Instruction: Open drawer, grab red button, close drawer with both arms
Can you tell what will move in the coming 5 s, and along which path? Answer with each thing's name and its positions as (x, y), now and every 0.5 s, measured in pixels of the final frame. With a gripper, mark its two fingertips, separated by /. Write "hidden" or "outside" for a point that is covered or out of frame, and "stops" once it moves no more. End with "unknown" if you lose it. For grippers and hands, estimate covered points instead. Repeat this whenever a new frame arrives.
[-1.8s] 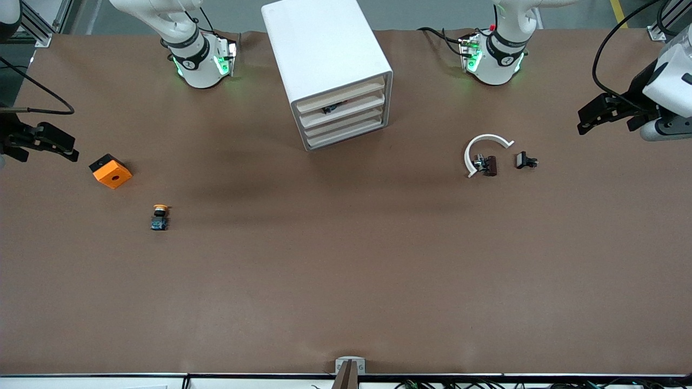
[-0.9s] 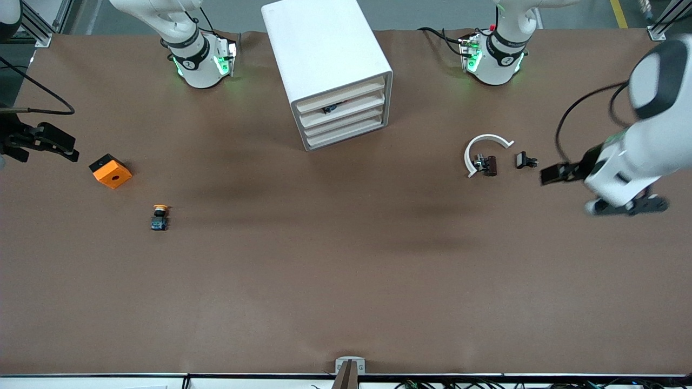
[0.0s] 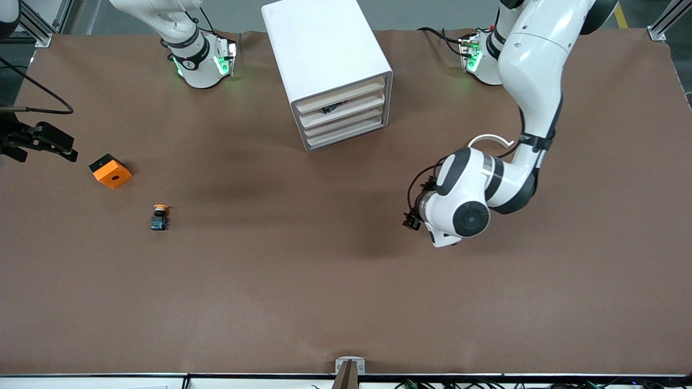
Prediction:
white drawer: (331, 84) (331, 84) (331, 84) (331, 84) (331, 84) (336, 92) (343, 109) (347, 120) stops
red push button: (333, 107) (333, 107) (333, 107) (333, 107) (333, 107) (339, 114) (347, 131) (350, 142) stops
robot's left gripper: (407, 214)/(422, 187) (378, 179)/(381, 151) (359, 144)/(358, 128) (354, 127)/(352, 115) (348, 110)/(346, 102) (349, 110)/(349, 108) (362, 137)/(362, 135) (365, 154)/(364, 147) (387, 187)/(384, 166) (433, 219)/(434, 191) (465, 228)/(473, 195)
robot's right gripper: (28, 158)/(74, 158) (25, 158)/(72, 157) (23, 157)/(70, 157) (23, 157)/(70, 157) (22, 157)/(70, 157) (22, 157)/(69, 157) (24, 158)/(72, 158) (61, 174)/(107, 172) (134, 172)/(173, 182) (250, 140)/(279, 163) (301, 136)/(327, 158)

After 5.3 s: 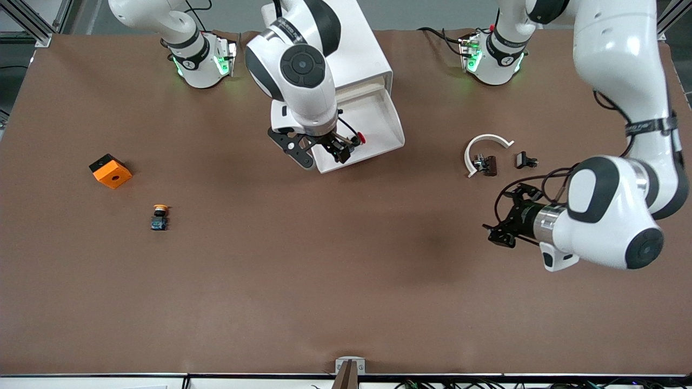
white drawer: (348, 122) (348, 122) (348, 122) (348, 122) (348, 122) (348, 122) (348, 122) (348, 122) (341, 104) (332, 87) (331, 84)
red push button: (350, 144) (350, 144) (350, 144) (350, 144) (350, 144) (331, 145) (228, 174) (172, 213) (177, 223) (186, 221) (188, 220)
robot's left gripper: (486, 225)/(503, 195) (509, 215)/(539, 197) (506, 212)/(537, 200) (505, 201)/(537, 190) (496, 199)/(528, 189) (476, 203)/(508, 195) (406, 197)/(436, 188) (369, 176)/(396, 164) (348, 152)/(375, 140) (340, 126)/(366, 115) (336, 120)/(363, 109)
robot's right gripper: (313, 137)/(338, 158) (323, 137)/(347, 157) (327, 137)/(351, 156) (330, 139)/(354, 158) (338, 145)/(348, 153) (316, 142)/(327, 151) (213, 178)/(229, 183) (158, 227)/(173, 226) (167, 235)/(181, 234) (176, 232)/(189, 230) (179, 228)/(191, 227)

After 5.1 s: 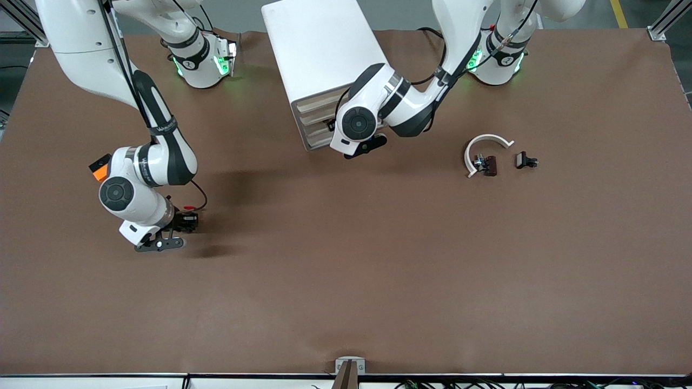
robot's left gripper: (336, 121)/(362, 110) (376, 180)/(402, 162) (458, 222)/(488, 203) (545, 223)/(578, 206) (584, 179)/(626, 169) (586, 140)/(630, 133) (582, 134)/(626, 128) (582, 129)/(627, 124) (580, 127)/(625, 123) stops
robot's right gripper: (179, 228)/(191, 227) (176, 227)/(189, 226) (170, 227)/(193, 225) (137, 212)/(170, 208) (92, 189)/(132, 186) (59, 183)/(103, 182) (29, 177)/(75, 176) (31, 178)/(77, 176) (40, 179)/(85, 176) (38, 179)/(84, 177) (33, 180)/(79, 177)

